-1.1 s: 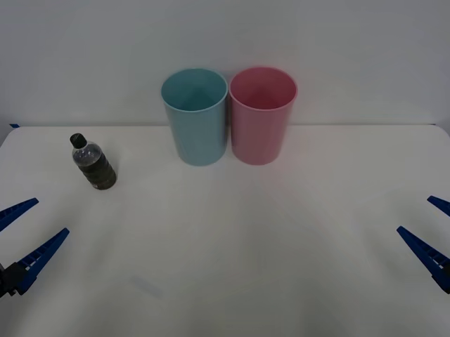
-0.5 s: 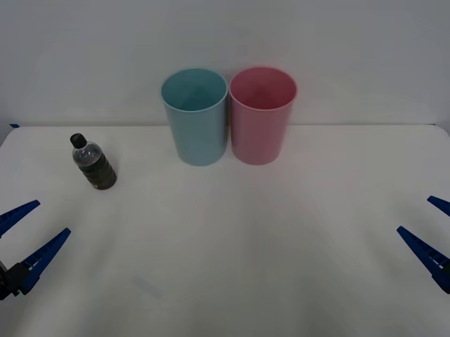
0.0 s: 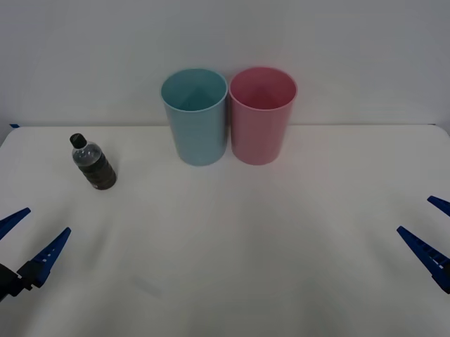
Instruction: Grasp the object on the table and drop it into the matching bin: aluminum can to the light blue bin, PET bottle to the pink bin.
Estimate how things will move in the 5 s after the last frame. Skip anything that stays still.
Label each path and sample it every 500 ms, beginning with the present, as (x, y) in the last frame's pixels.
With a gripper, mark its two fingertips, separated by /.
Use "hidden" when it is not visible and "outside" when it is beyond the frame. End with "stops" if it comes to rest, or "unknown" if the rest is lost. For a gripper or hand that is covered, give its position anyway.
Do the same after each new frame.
plastic bottle with dark label: (94, 163) (94, 163) (94, 163) (94, 163) (94, 163) (94, 163) (94, 163) (97, 163) (96, 163) (86, 150) (77, 116)
robot's left gripper: (66, 230)/(29, 211) (61, 235)/(18, 224) (62, 221)/(20, 217) (84, 199)/(46, 197) (104, 180)/(68, 177) (112, 166)/(77, 163) (118, 160)/(84, 157) (108, 159)/(94, 158) (105, 159)/(98, 159) (96, 147)/(89, 147) (88, 112)/(81, 112)

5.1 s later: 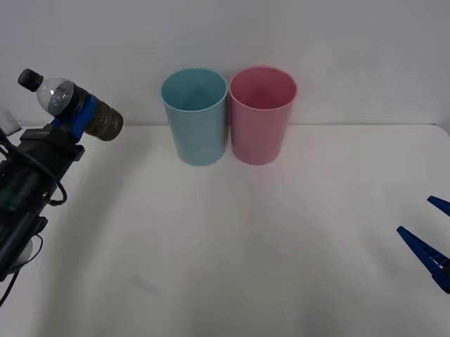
plastic bottle with dark label: (75, 106) (87, 72) (139, 44) (194, 25) (231, 23) (265, 25) (274, 27) (256, 91) hidden hidden hidden
robot's left gripper: (87, 100)/(81, 101) (98, 66)/(92, 66) (152, 39)/(145, 38) (207, 17)/(199, 15) (248, 20)/(241, 15) (280, 26)/(272, 21) (288, 29)/(274, 21) (290, 37)/(252, 18) (240, 42)/(205, 27) (171, 67)/(141, 50) (104, 102)/(77, 80)

